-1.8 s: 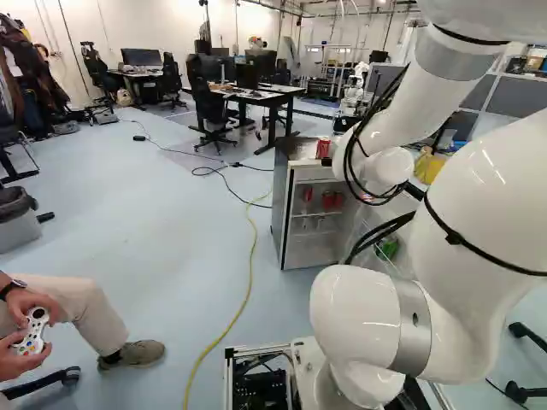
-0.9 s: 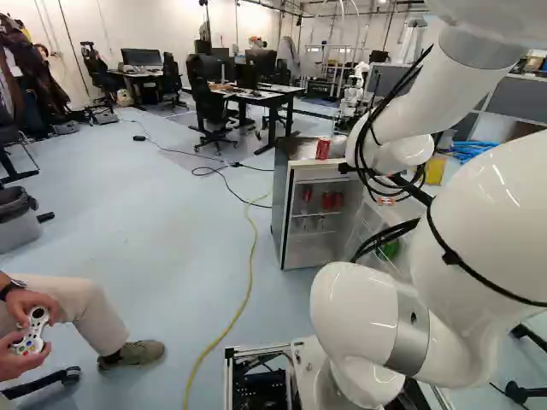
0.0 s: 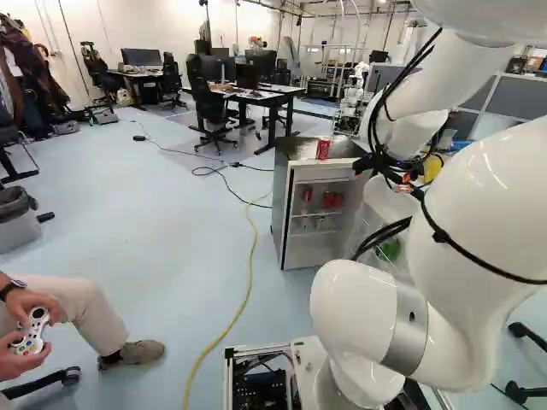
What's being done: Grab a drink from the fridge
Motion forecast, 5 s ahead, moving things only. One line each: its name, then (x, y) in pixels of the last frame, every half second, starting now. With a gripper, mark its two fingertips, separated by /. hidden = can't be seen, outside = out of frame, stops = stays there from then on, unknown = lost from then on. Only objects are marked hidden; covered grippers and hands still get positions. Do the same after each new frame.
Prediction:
robot's right gripper: (361, 176)/(401, 180) (369, 175)/(411, 180) (378, 173)/(421, 179) (386, 172)/(430, 178) (390, 175)/(434, 182) (391, 168)/(433, 179) (397, 164)/(436, 179) (407, 163)/(444, 182) (423, 165)/(459, 188) (426, 172)/(462, 196) (422, 181)/(457, 205)

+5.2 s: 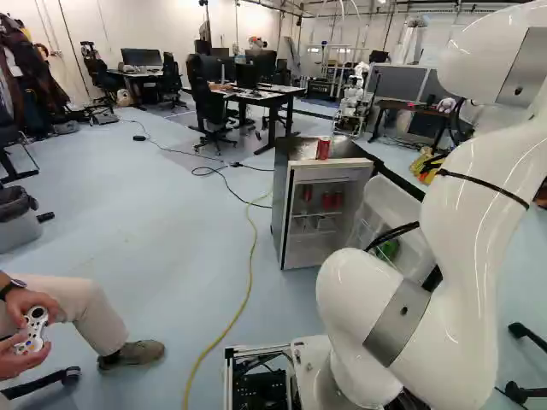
robot's right gripper: (420, 184)/(454, 208) (414, 189)/(445, 214) (411, 192)/(439, 218) (411, 192)/(439, 218) (412, 190)/(441, 216) (415, 184)/(444, 210) (418, 183)/(448, 209) (425, 182)/(455, 208) (422, 189)/(451, 214) (420, 193)/(449, 219) (418, 194)/(447, 220)

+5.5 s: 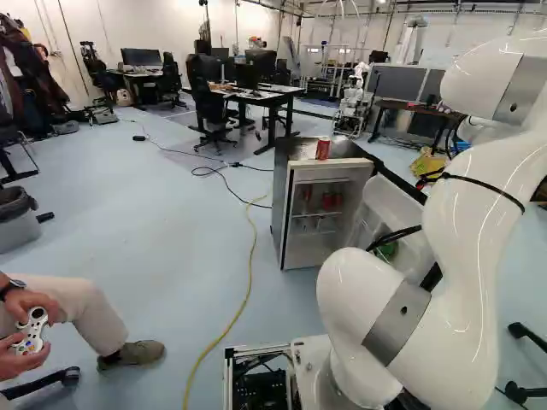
mini fridge door: (393, 237) (387, 239) (379, 241) (370, 242) (356, 242) (344, 240) (338, 237) (335, 235) (334, 233) stops
robot's right gripper: (414, 195)/(443, 222) (407, 196)/(436, 222) (400, 196)/(429, 223) (390, 197)/(419, 223) (380, 198)/(410, 224) (370, 199)/(400, 224) (359, 199)/(389, 224) (347, 199)/(378, 223) (340, 198)/(371, 220) (335, 196)/(365, 218) (330, 195)/(360, 215)

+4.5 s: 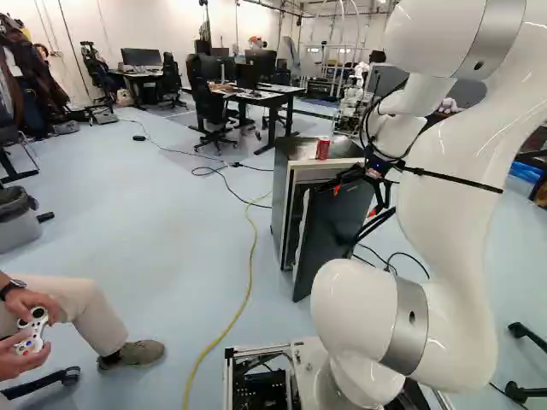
mini fridge door: (333, 232) (332, 231) (332, 229) (331, 226) (331, 225) (330, 224) (330, 223) stops
robot's right gripper: (335, 196)/(365, 218) (330, 195)/(360, 215) (326, 192)/(356, 212) (322, 190)/(352, 208) (319, 188)/(348, 205) (316, 186)/(345, 203) (315, 184)/(344, 200) (314, 182)/(342, 197) (312, 180)/(341, 195) (311, 179)/(339, 193) (309, 177)/(337, 192)

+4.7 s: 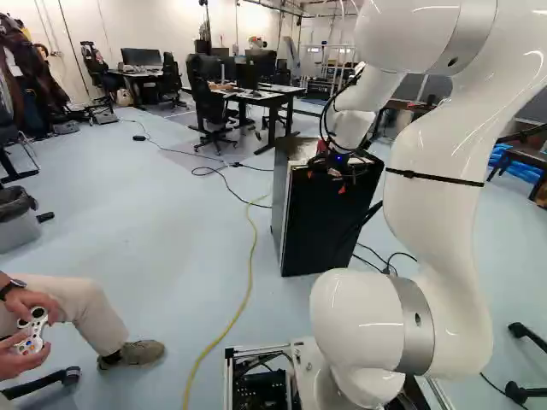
robot's right gripper: (310, 178)/(338, 193) (309, 177)/(337, 191) (309, 177)/(337, 191) (314, 180)/(344, 194) (323, 173)/(354, 186) (328, 164)/(362, 174) (325, 153)/(359, 156) (321, 154)/(355, 155) (320, 154)/(353, 155) stops

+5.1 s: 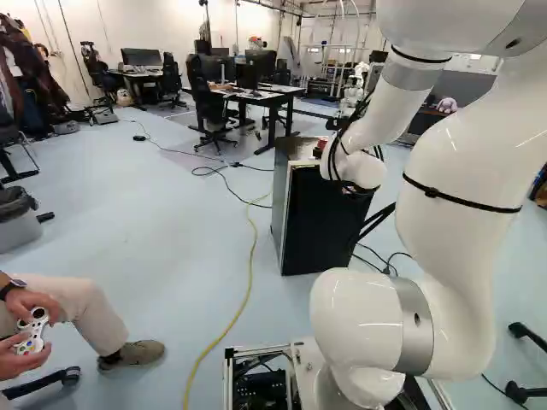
robot's right gripper: (318, 150)/(351, 151) (318, 148)/(350, 150) (316, 148)/(347, 149) (313, 149)/(344, 150) (310, 150)/(341, 150) (309, 149)/(339, 149) (308, 147)/(337, 147) (308, 146)/(336, 146) (310, 144)/(339, 145) (311, 144)/(338, 145) (318, 144)/(329, 144)

